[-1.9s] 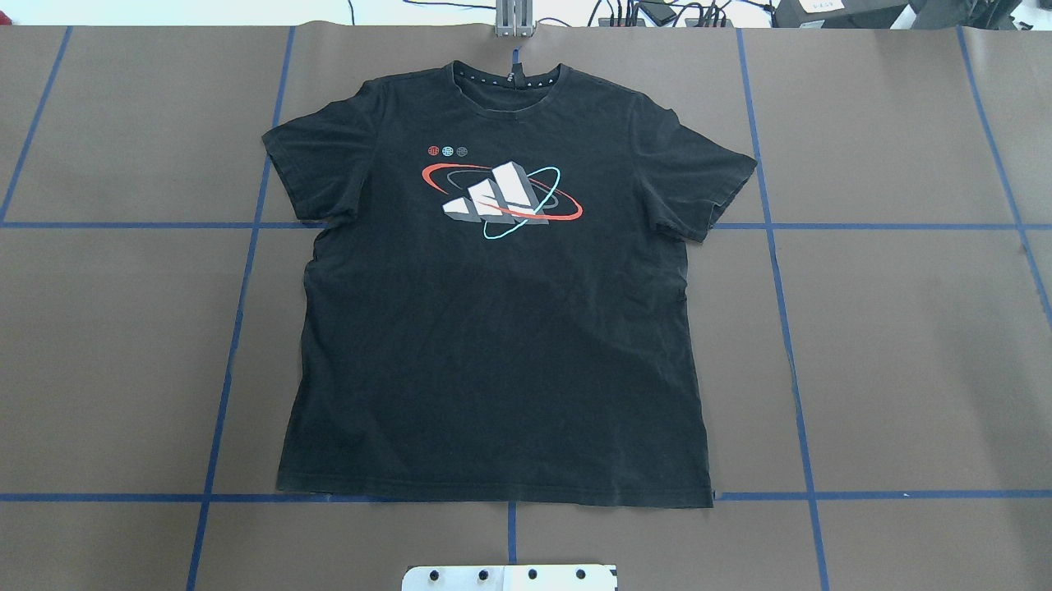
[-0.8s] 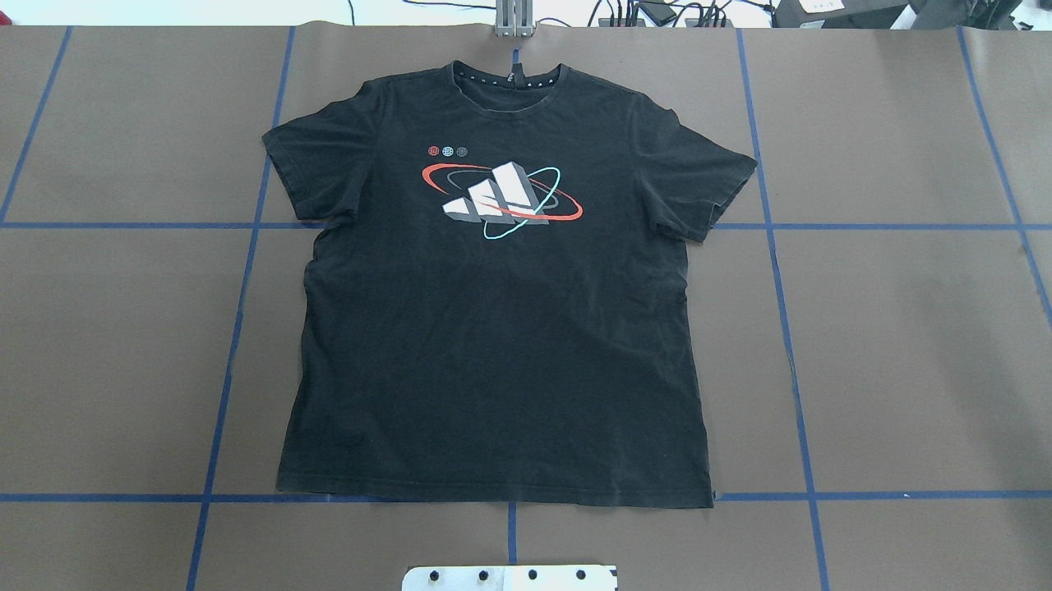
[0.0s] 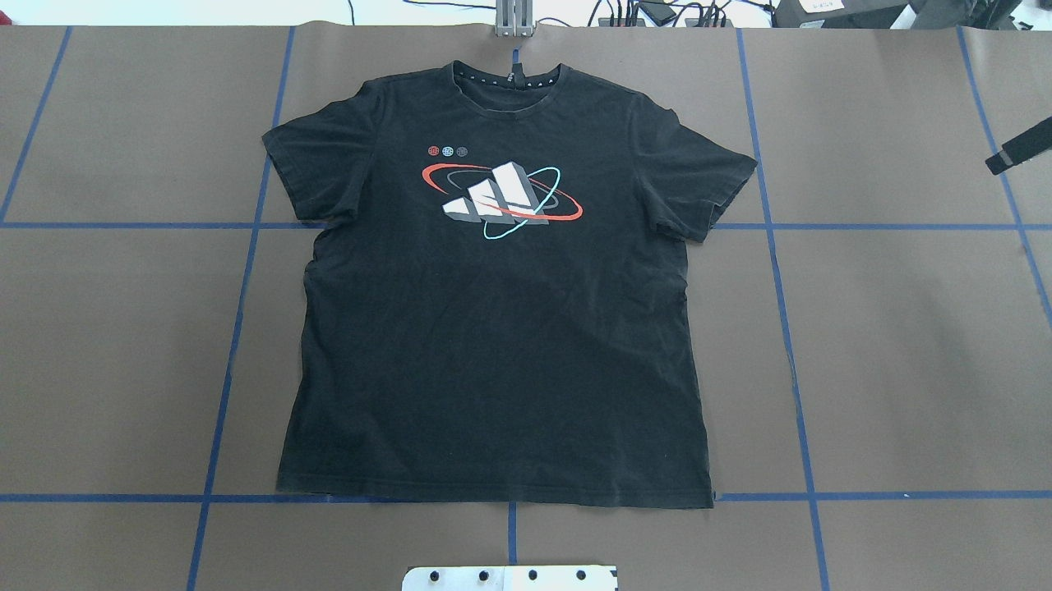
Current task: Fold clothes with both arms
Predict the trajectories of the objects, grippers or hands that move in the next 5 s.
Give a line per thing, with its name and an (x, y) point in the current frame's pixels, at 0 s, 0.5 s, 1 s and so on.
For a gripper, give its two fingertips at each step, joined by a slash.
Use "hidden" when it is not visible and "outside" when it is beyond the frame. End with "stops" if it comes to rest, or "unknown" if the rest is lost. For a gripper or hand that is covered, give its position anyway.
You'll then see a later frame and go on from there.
robot's left gripper: outside outside/(4, 108) (20, 106)/(72, 127) (31, 111)/(83, 132) (32, 112)/(84, 133) (33, 113)/(84, 134) (34, 116)/(86, 137) stops
robot's right gripper: (989, 167)/(1042, 143) (865, 110)/(921, 98) (767, 113)/(818, 109) (717, 144)/(764, 141) (718, 152)/(760, 149) (722, 157)/(758, 154) (729, 159)/(750, 157) (735, 161)/(747, 160) (732, 156)/(732, 156) (664, 124)/(664, 124) (589, 119)/(589, 119)

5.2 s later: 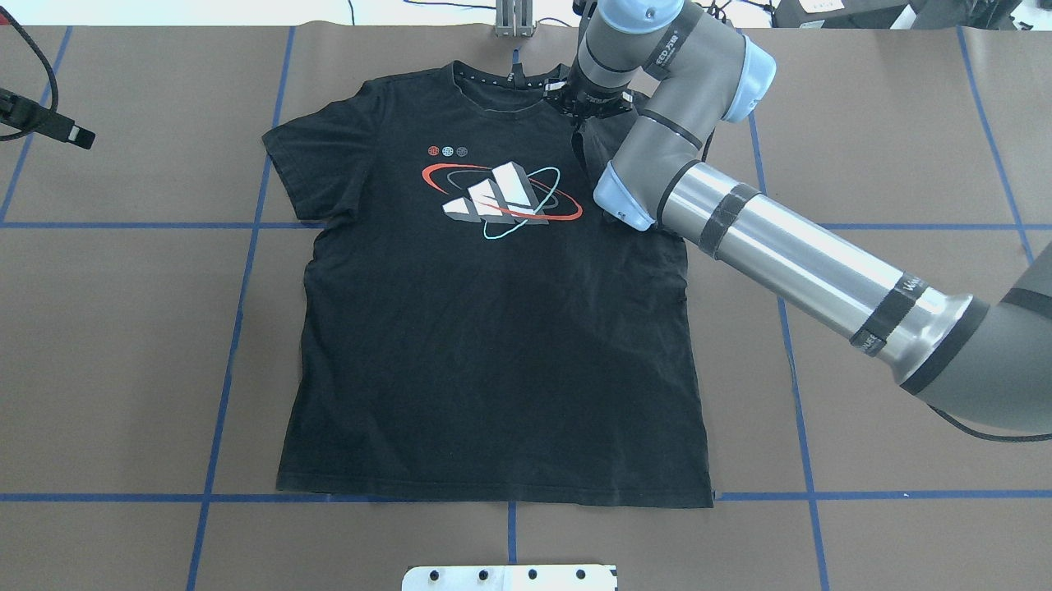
robot's left gripper: (38, 121)/(89, 141) (39, 121)/(90, 141) (63, 108)/(116, 123) (126, 98)/(180, 105) (200, 112)/(253, 116) (229, 116)/(281, 118) (245, 129)/(287, 131) (255, 134)/(289, 135) (275, 132)/(277, 132) (281, 124)/(283, 125) (321, 107)/(323, 107)
robot's right gripper: (575, 121)/(575, 121) (566, 129)/(567, 129) (527, 116)/(573, 121) (552, 96)/(610, 97) (661, 109)/(717, 104) (715, 125)/(770, 116) stops

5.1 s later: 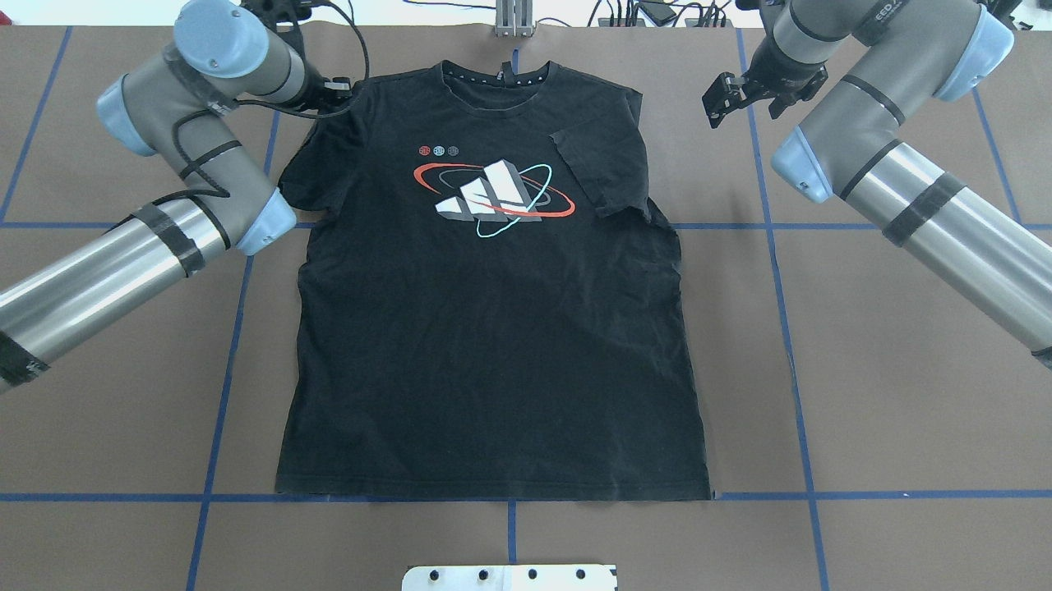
robot's left gripper: (330, 107)/(332, 107) (407, 123)/(409, 123) (432, 126)/(435, 125) (424, 123)/(459, 117) (337, 186)/(394, 181) (282, 286)/(340, 284) (269, 395)/(327, 391) (262, 464)/(319, 459) (273, 482)/(319, 478) (282, 483)/(310, 480) (282, 484)/(306, 481)
robot's right gripper: (712, 124)/(767, 115) (713, 125)/(768, 116) (714, 127)/(769, 118) (702, 127)/(757, 121) (666, 183)/(724, 183) (681, 317)/(743, 317) (704, 403)/(769, 402) (703, 421)/(770, 420) stops

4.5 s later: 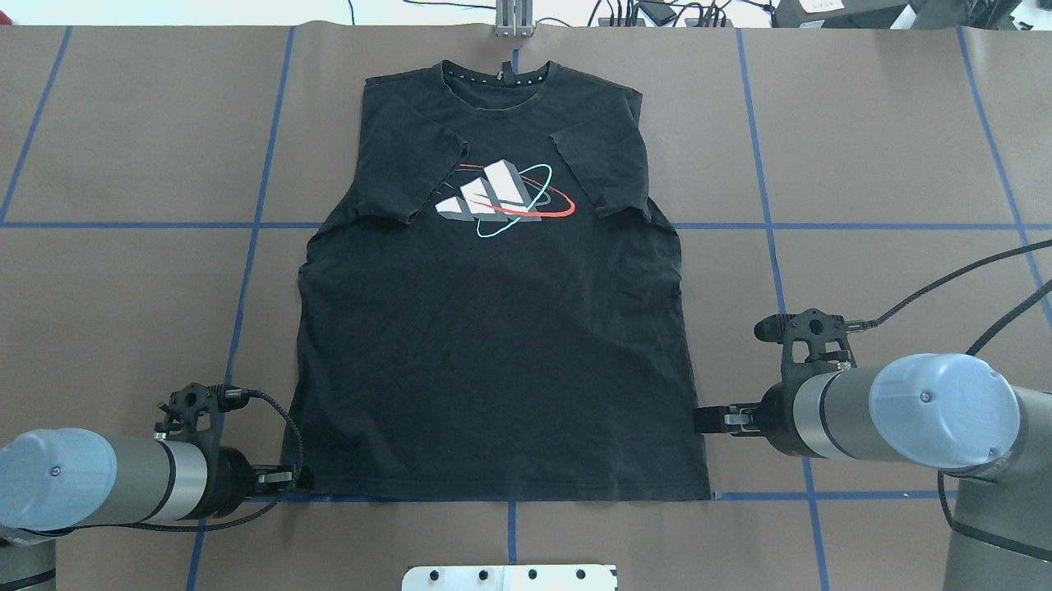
robot's left gripper: (282, 483)/(310, 480) (282, 484)/(306, 481) (286, 483)/(287, 483) stops
robot's right gripper: (702, 422)/(769, 420) (702, 422)/(769, 420) (702, 422)/(768, 421) (691, 442)/(757, 444) (676, 483)/(741, 485) (681, 489)/(730, 490) (694, 491)/(715, 491) (696, 491)/(716, 491) (699, 494)/(714, 493) (700, 495)/(714, 495) (705, 494)/(705, 494)

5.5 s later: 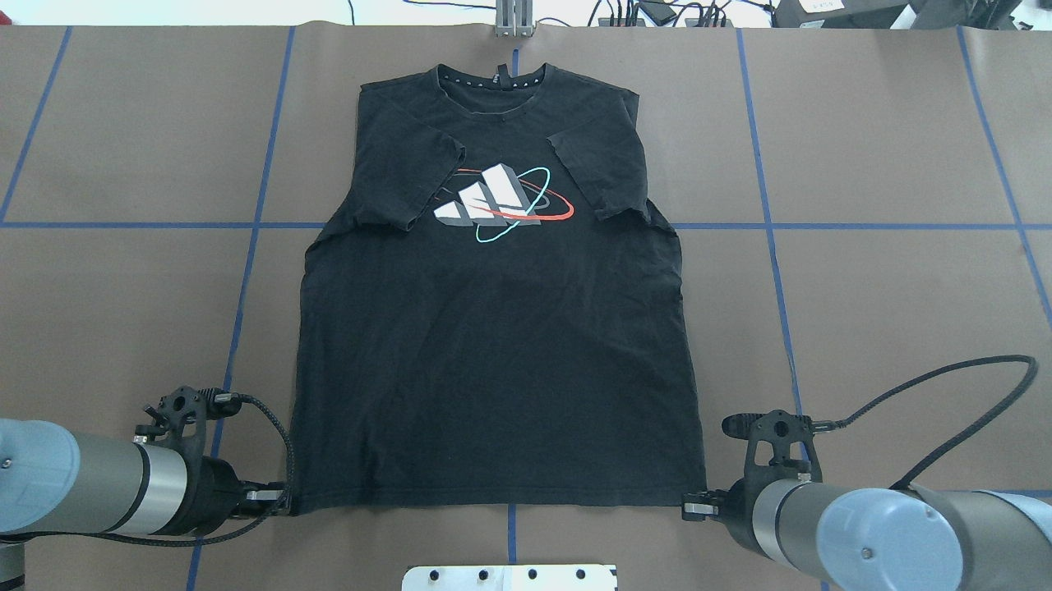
black printed T-shirt: (496, 304) (489, 362) (489, 366) (489, 326) (485, 275) (479, 253) (480, 241) (482, 231) stops
robot's left gripper: (294, 503)/(296, 503) (276, 568)/(277, 568) (268, 548)/(269, 548) (297, 396)/(299, 396) (269, 258)/(270, 258) (273, 182)/(274, 181) (281, 128)/(282, 128) (300, 120)/(301, 120) (295, 140)/(296, 140) (294, 143)/(295, 143) (285, 132)/(317, 136)
robot's right gripper: (704, 498)/(705, 498) (736, 543)/(736, 543) (733, 546)/(733, 546) (691, 417)/(692, 417) (688, 283)/(689, 284) (679, 205)/(679, 205) (663, 145)/(664, 145) (646, 125)/(646, 125) (651, 131)/(651, 131) (660, 132)/(661, 132) (652, 126)/(669, 129)

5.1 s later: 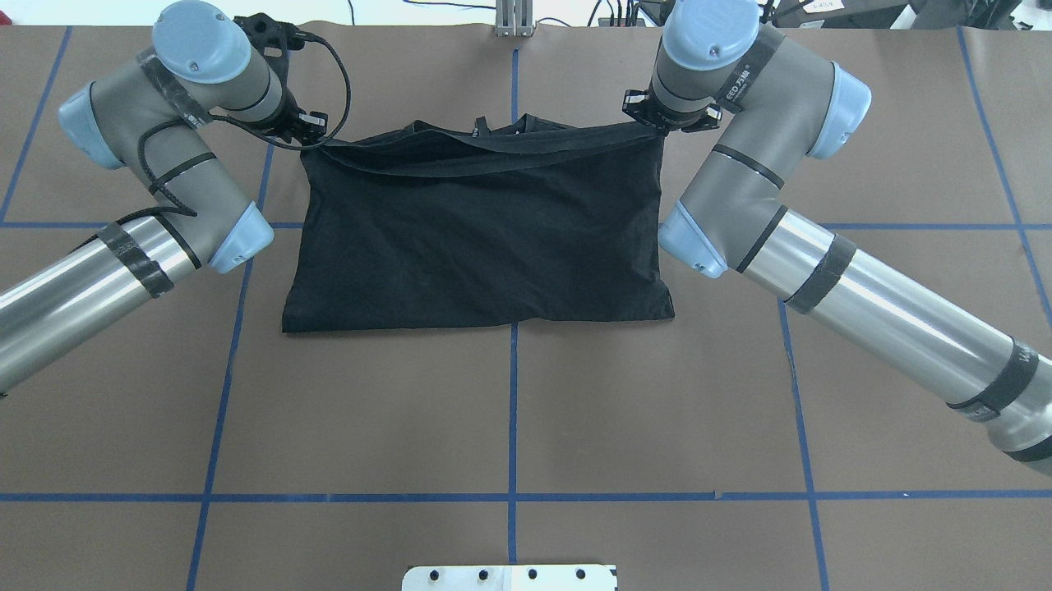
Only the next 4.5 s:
black printed T-shirt: (480, 228) (479, 227) (478, 227) (478, 227) (478, 227) (479, 227) (477, 228) (471, 231) (413, 229) (386, 208)
robot's left gripper: (283, 132)/(318, 137) (246, 158)/(302, 168) (237, 219)/(289, 229) (273, 290)/(322, 296) (290, 317)/(332, 321) (295, 329)/(308, 330) (298, 331)/(300, 331) (261, 322)/(264, 322) (195, 248)/(197, 249) (201, 132)/(204, 133)
robot's right gripper: (651, 124)/(671, 128) (640, 121)/(701, 129) (642, 138)/(704, 146) (638, 143)/(699, 150) (638, 146)/(699, 154) (637, 148)/(698, 155) (636, 149)/(697, 156) (626, 154)/(687, 161) (616, 163)/(677, 169) (608, 167)/(670, 173)

